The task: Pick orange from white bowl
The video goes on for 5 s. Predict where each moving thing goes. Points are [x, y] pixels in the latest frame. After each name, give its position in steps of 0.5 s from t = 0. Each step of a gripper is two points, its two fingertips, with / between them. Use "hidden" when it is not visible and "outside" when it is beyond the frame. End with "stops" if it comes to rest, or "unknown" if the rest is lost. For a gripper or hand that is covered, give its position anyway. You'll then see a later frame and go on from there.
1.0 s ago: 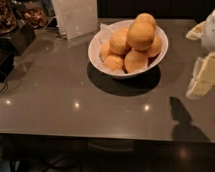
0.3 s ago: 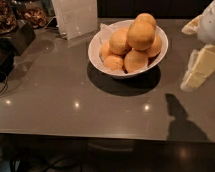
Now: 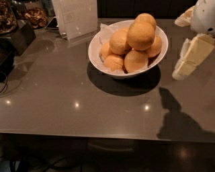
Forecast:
large orange: [141, 36] [141, 36] [141, 36] [141, 36] [141, 36] [141, 36] [140, 36] [136, 38] [134, 39] [135, 38] [141, 34]
orange: [145, 24] [145, 24] [145, 24] [145, 24] [145, 24] [145, 24] [145, 24] [145, 26] [146, 28] stops
robot gripper with cream fingers: [178, 77]/[176, 23] [173, 69]/[173, 18] [165, 64]/[168, 17] [154, 59]/[157, 15] [149, 58]/[152, 16] [145, 58]/[148, 19] [136, 59]/[140, 24] [135, 57]/[139, 27] [133, 55]/[138, 29] [134, 55]/[138, 28] [139, 50]/[142, 23]

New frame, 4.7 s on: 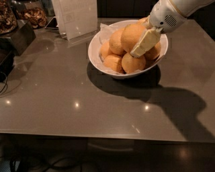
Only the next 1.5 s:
large orange: [135, 38] [144, 32] [152, 26] [166, 28]
robot gripper with cream fingers: [134, 54]/[138, 28] [142, 48]/[143, 20] [150, 41]/[148, 11] [165, 44]/[163, 14]

